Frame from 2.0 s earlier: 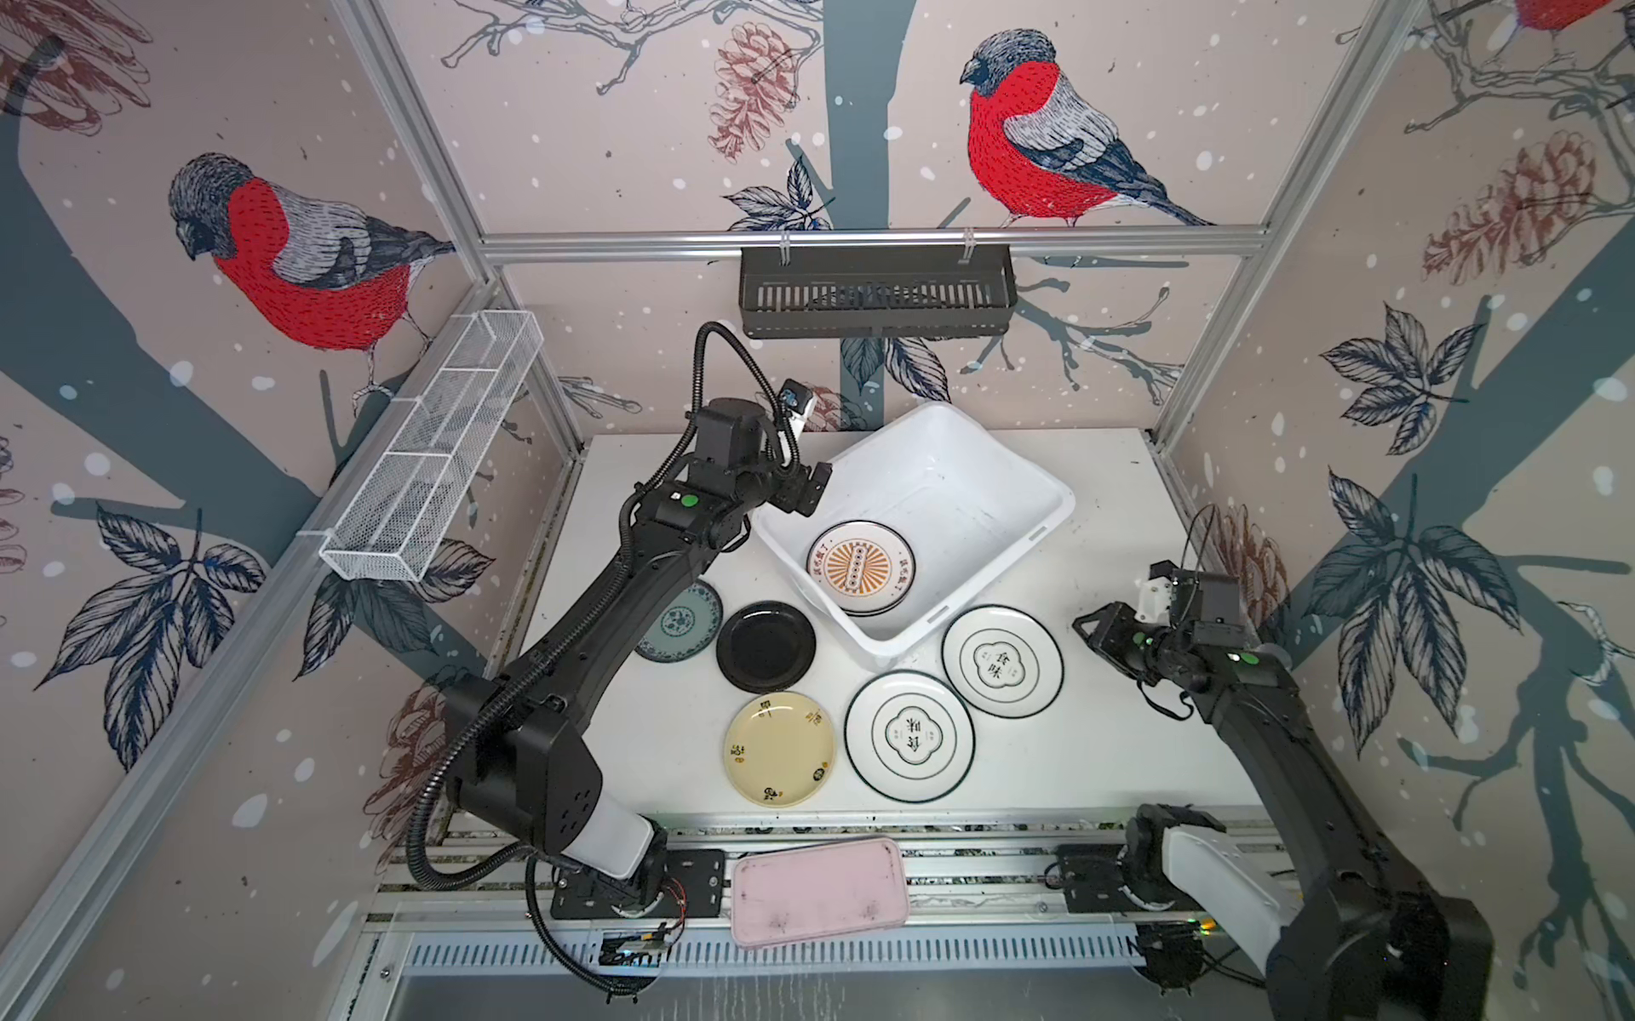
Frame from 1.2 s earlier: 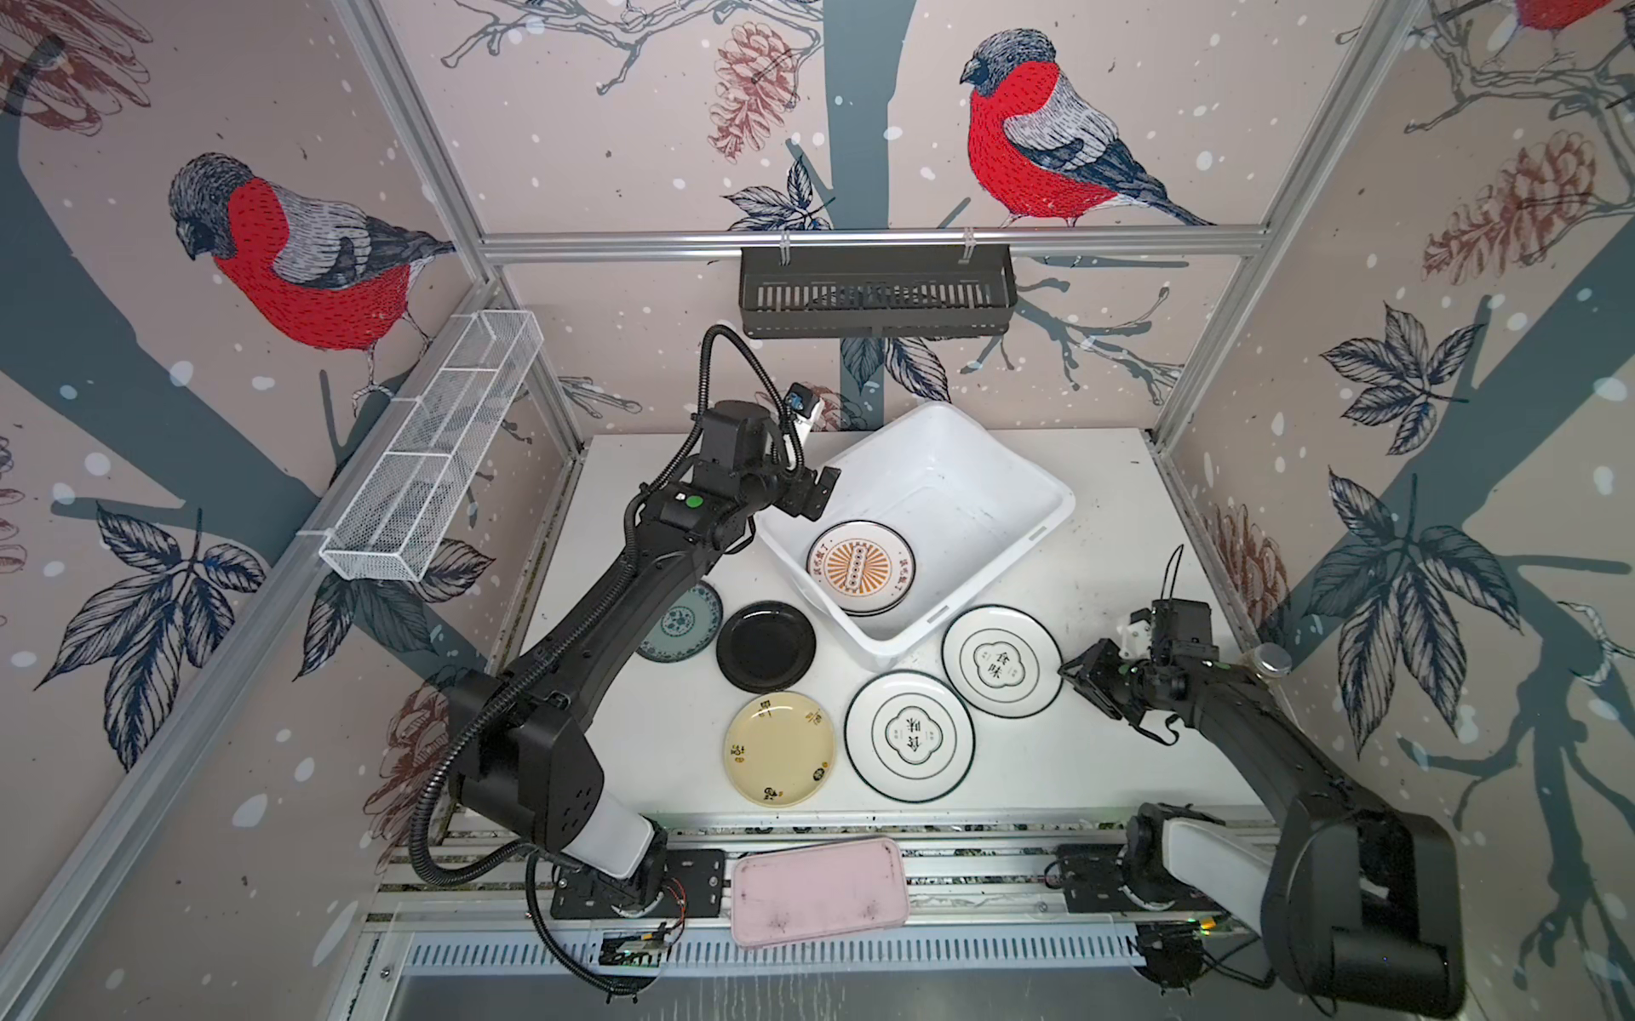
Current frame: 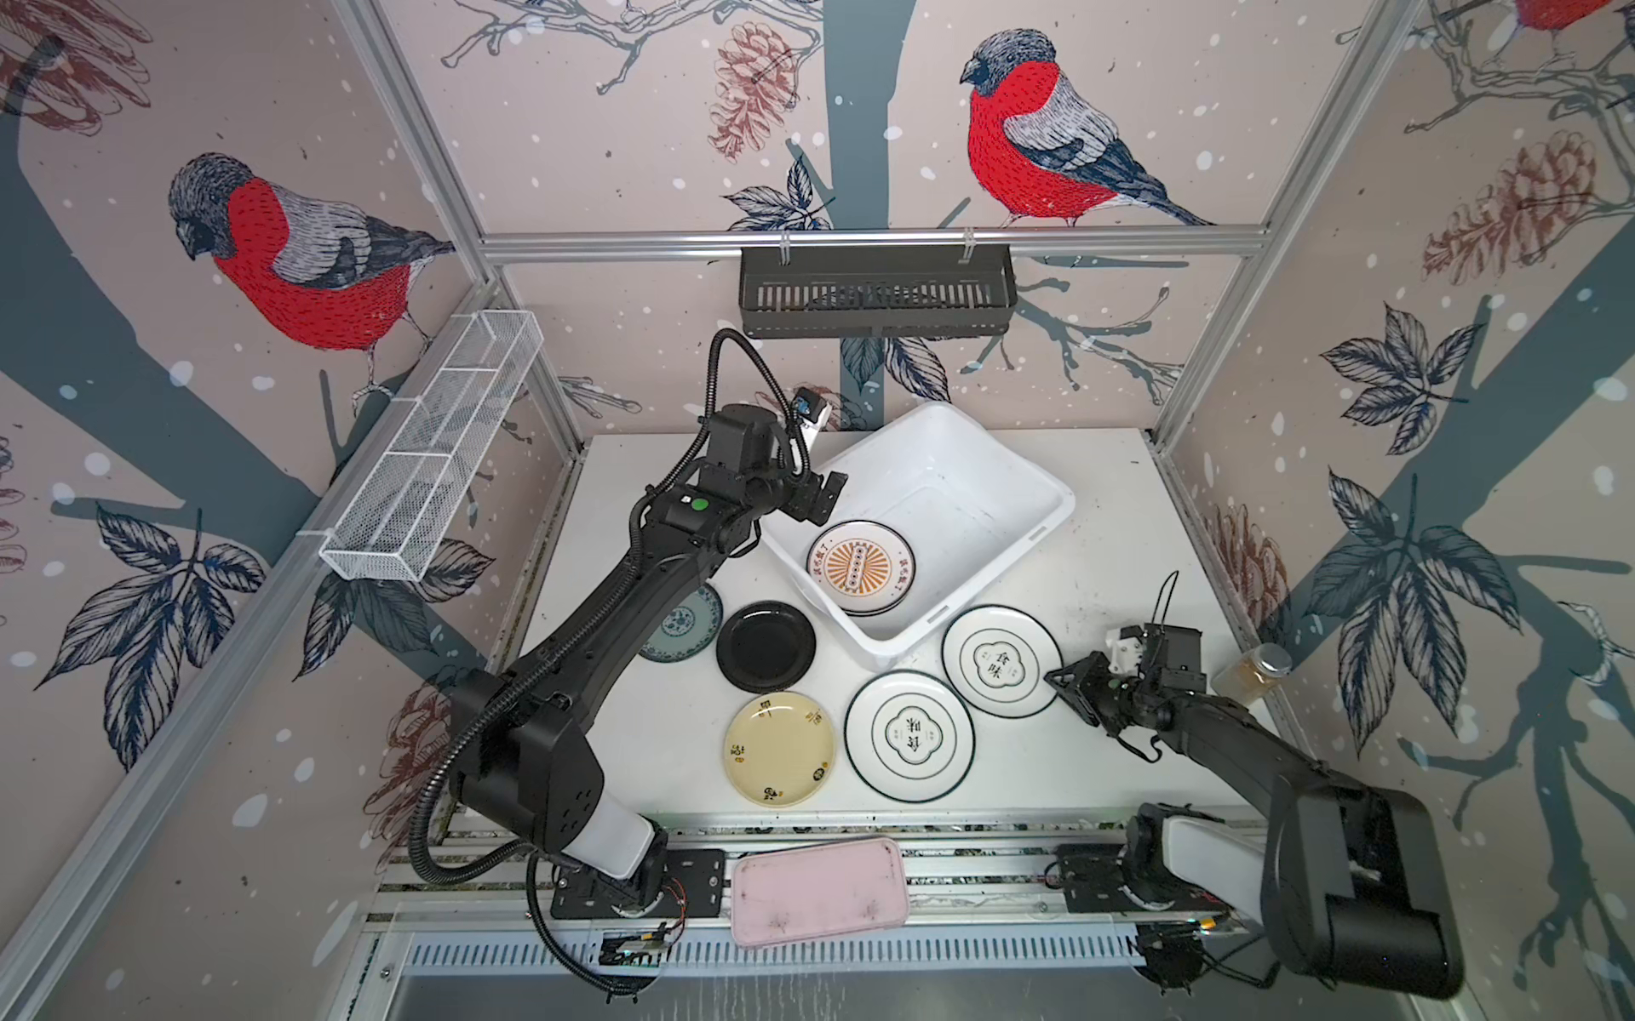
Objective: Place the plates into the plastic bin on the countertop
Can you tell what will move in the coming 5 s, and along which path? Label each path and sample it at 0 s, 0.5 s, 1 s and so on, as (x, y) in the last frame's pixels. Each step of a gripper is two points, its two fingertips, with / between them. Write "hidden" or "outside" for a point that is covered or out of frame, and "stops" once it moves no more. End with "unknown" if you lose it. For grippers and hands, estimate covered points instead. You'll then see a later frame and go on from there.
white plate with thin black rim: (1001, 661) (1001, 659) (1004, 651) (1020, 643) (1036, 635) (1046, 638) (1055, 637) (1064, 629) (1064, 578) (1009, 517) (936, 499)
robot's right gripper: (1047, 677)/(1054, 688) (1048, 681)/(1052, 686) (1050, 676)/(1051, 678) (1071, 659)/(1072, 661) (1087, 654)/(1088, 656) (1095, 665)/(1096, 667) (1108, 666)/(1109, 667) (1120, 656)/(1122, 658) (1124, 604)/(1125, 606) (1066, 522)/(1067, 523) (979, 489)/(981, 490)

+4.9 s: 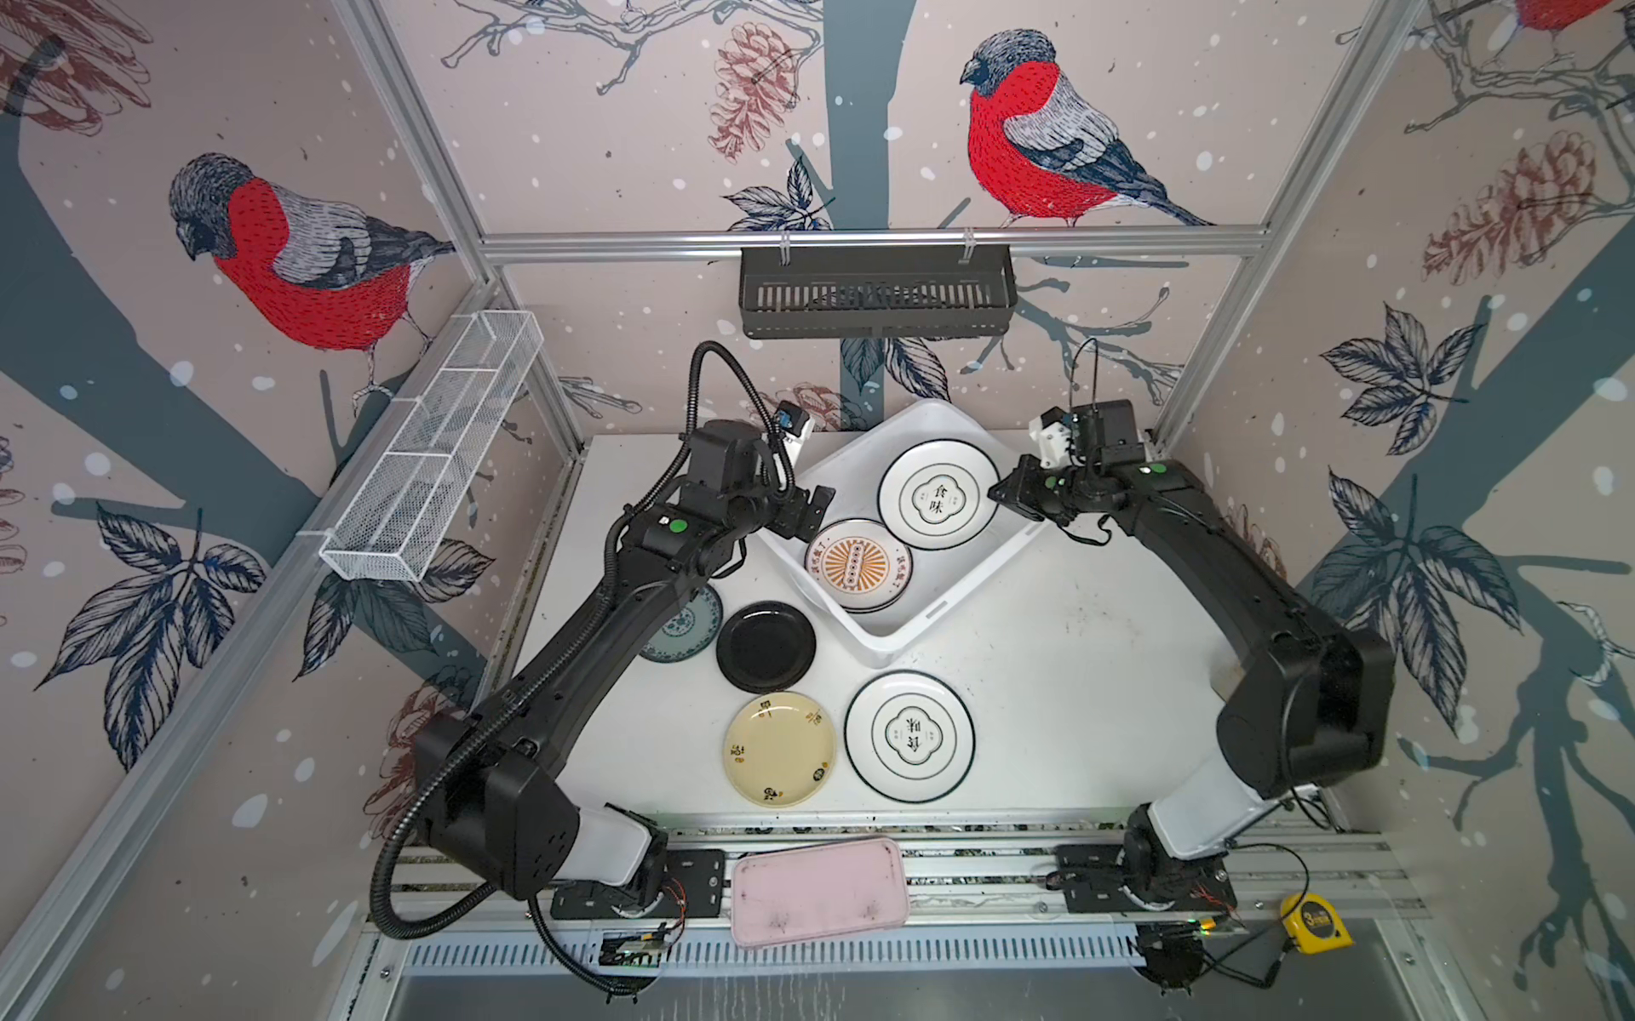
white plate with thin black rim: (940, 495) (908, 521) (884, 538) (875, 545) (872, 550) (867, 553) (865, 557) stops
robot's right gripper: (990, 493)/(991, 494) (945, 505)/(946, 506) (926, 524)/(927, 525) (916, 527)/(918, 528) (912, 533)/(914, 534) (909, 538)/(913, 539) (907, 541)/(913, 543) (904, 541)/(913, 545) stops

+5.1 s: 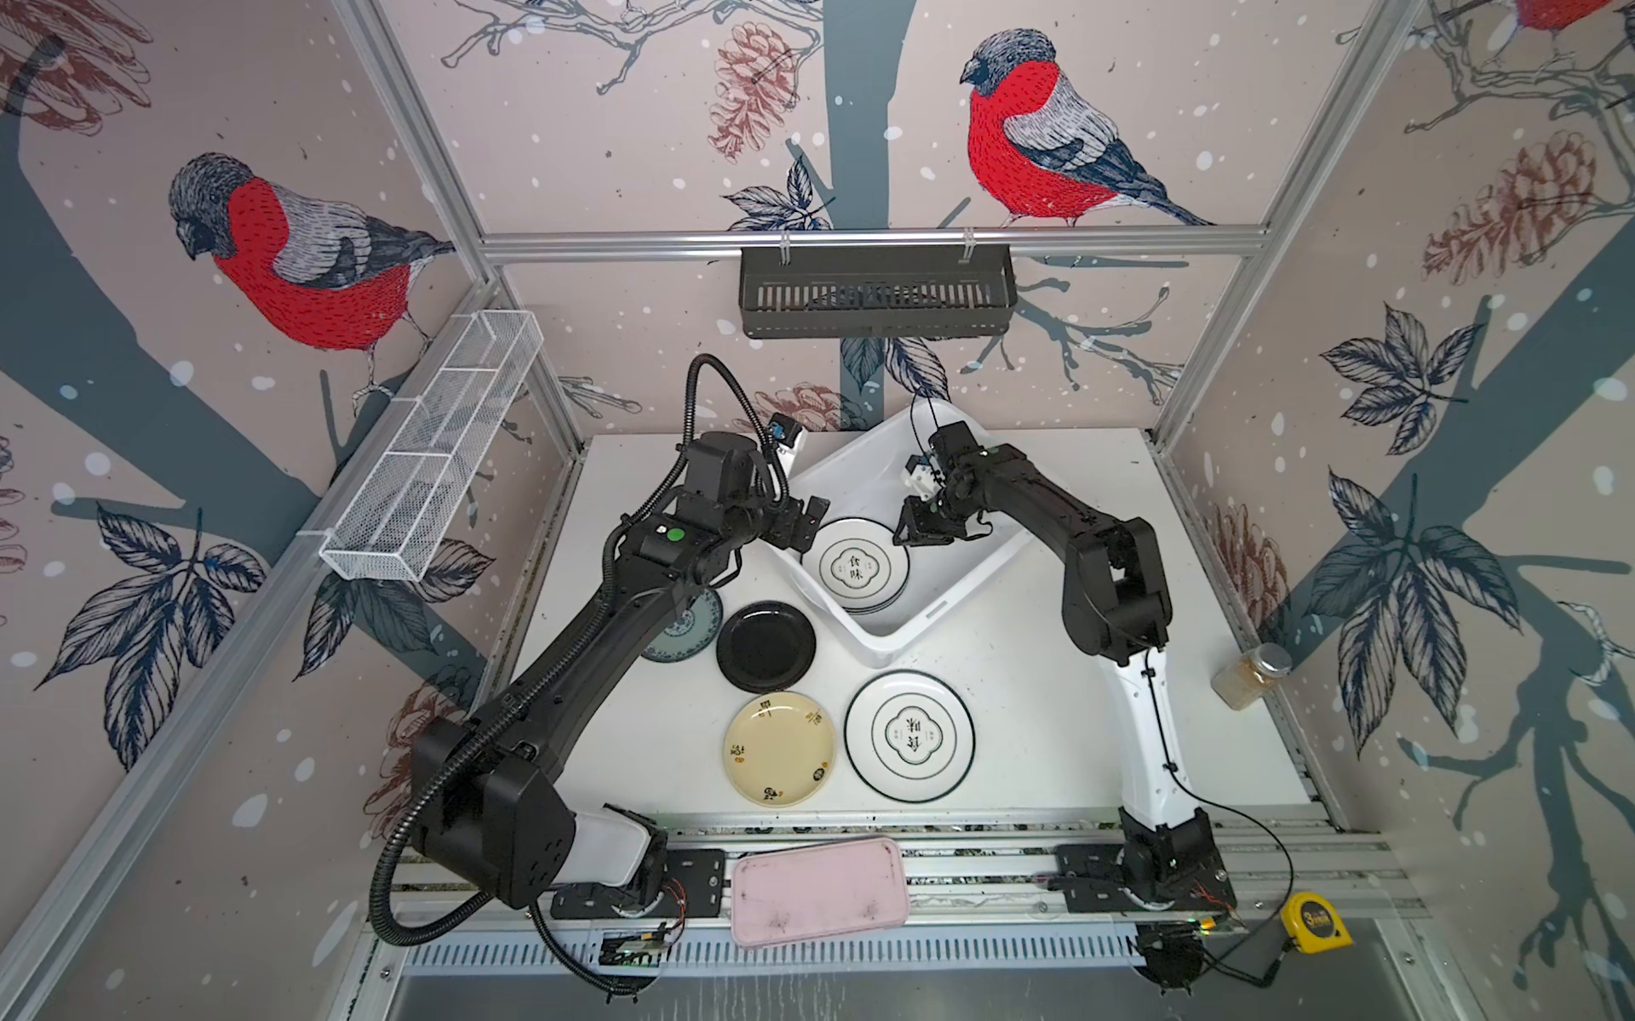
robot's left gripper: (770, 477)/(826, 505) (772, 475)/(827, 504) (785, 468)/(837, 497) (810, 459)/(855, 488) (846, 441)/(892, 474) (873, 428)/(918, 463) (892, 429)/(935, 462) (898, 442)/(938, 470) (899, 451)/(942, 484) stops
robot's right gripper: (893, 541)/(907, 543) (893, 526)/(906, 528) (929, 474)/(943, 476) (1003, 487)/(1019, 492) (1027, 547)/(1047, 557) (1022, 604)/(1041, 616) (992, 655)/(1009, 667) (980, 692)/(998, 704) (966, 717)/(984, 726) (954, 717)/(970, 724) (959, 719)/(971, 724)

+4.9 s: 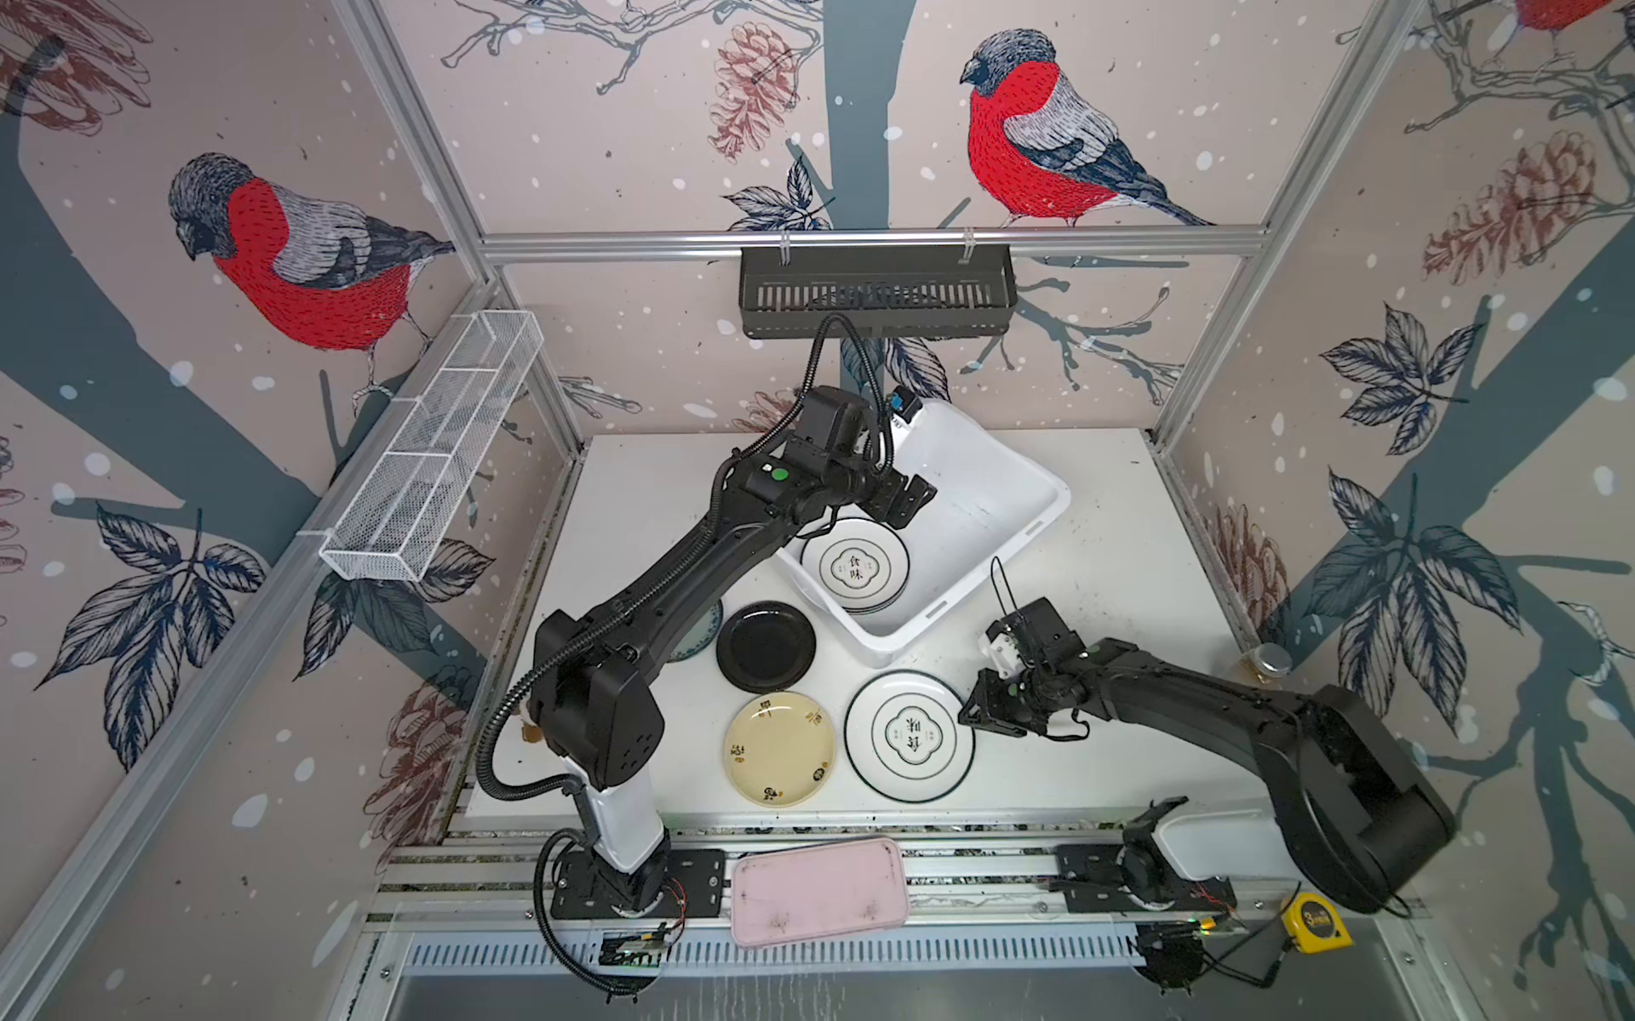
white plate with dark green rim: (910, 735) (910, 735) (916, 727) (948, 709) (957, 704) (952, 700) (952, 699) (966, 692) (984, 679) (1007, 676) (1027, 674)
robot's left gripper: (891, 459)/(934, 493) (891, 459)/(934, 493) (890, 460)/(934, 494) (888, 463)/(933, 496) (890, 467)/(934, 500) (907, 487)/(945, 524) (908, 492)/(945, 528) (908, 492)/(945, 528) (908, 489)/(945, 526) stops
robot's right gripper: (959, 719)/(970, 723) (957, 720)/(967, 724) (968, 719)/(971, 720) (999, 711)/(1004, 713) (1007, 714)/(1020, 721) (1001, 709)/(1008, 713) (1006, 712)/(1010, 715) (1019, 699)/(1021, 701) (1036, 687)/(1038, 688) (1060, 687)/(1062, 688) (1083, 686)/(1085, 687)

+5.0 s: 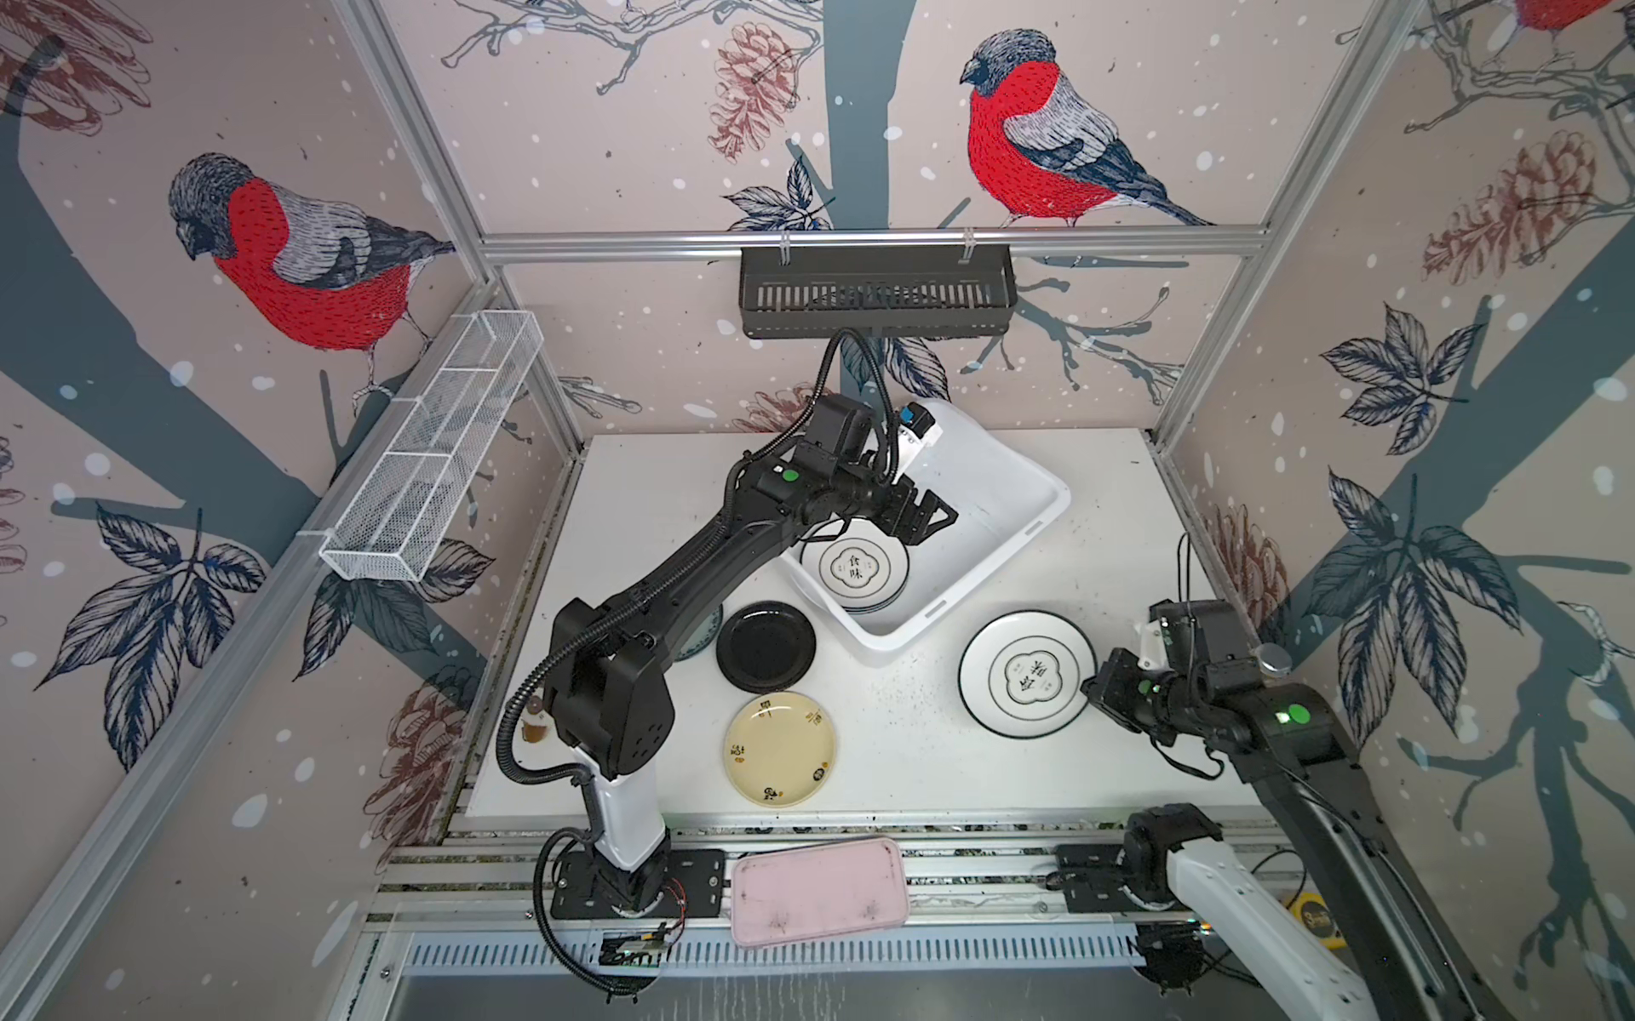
white plate with dark green rim: (1027, 674) (1045, 656) (1040, 618) (1009, 546) (939, 505) (906, 510) (892, 523) (885, 537) (879, 545) (872, 553) (864, 557)
robot's left gripper: (917, 488)/(955, 518) (921, 490)/(958, 520) (921, 485)/(957, 519) (868, 490)/(905, 526) (805, 504)/(849, 541) stops
robot's right gripper: (1083, 686)/(1085, 687) (1102, 673)/(1104, 674) (1099, 634)/(1101, 636) (1066, 554)/(1068, 555) (992, 494)/(994, 494) (950, 497)/(952, 497) (933, 510)/(935, 510) (926, 521)/(927, 521) (923, 529)/(925, 530) (915, 536)/(922, 538) (905, 540)/(914, 542)

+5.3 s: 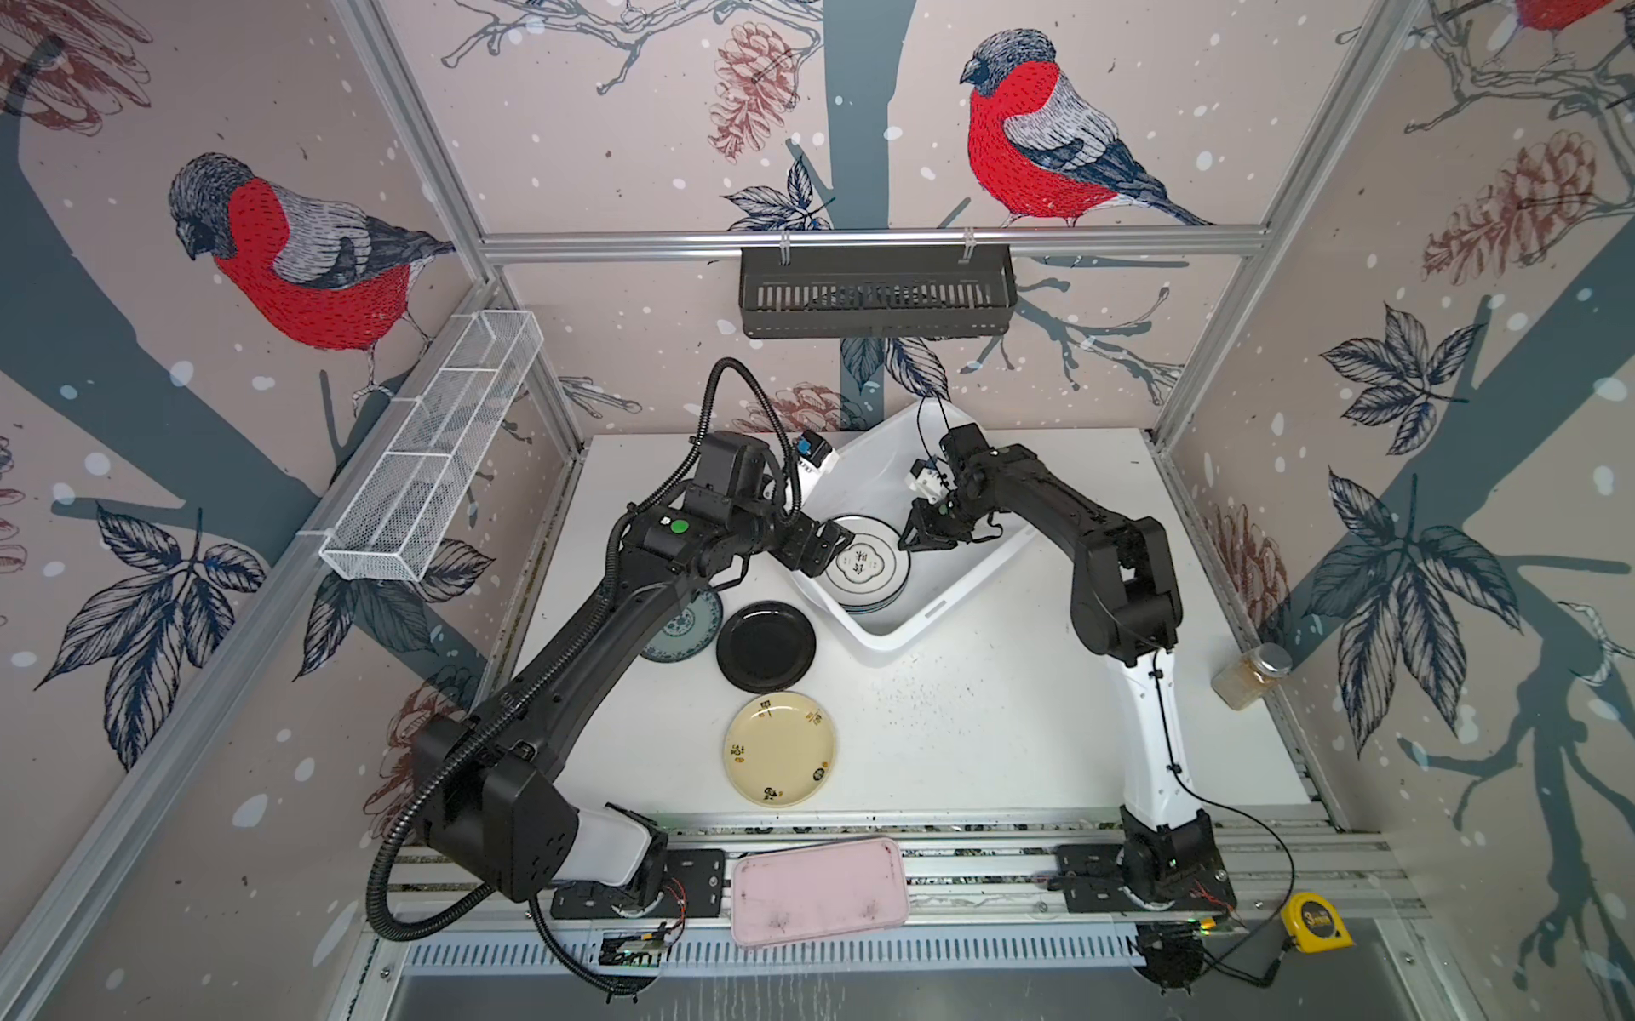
robot's left gripper: (808, 504)/(851, 538) (796, 512)/(843, 546) (700, 505)/(758, 510) (685, 547)/(738, 542) (664, 576)/(714, 558) (630, 610)/(676, 579) (630, 650)/(673, 614) (642, 661)/(678, 630) (654, 654)/(681, 630) (657, 637)/(676, 622) (656, 632)/(667, 621)
robot's right gripper: (899, 546)/(908, 547) (902, 543)/(913, 544) (933, 483)/(944, 485) (945, 472)/(954, 476) (940, 478)/(948, 482) (933, 488)/(941, 492) (935, 491)/(942, 494) (936, 488)/(943, 491) (936, 483)/(943, 486) (932, 478)/(937, 481) (925, 470)/(930, 473)

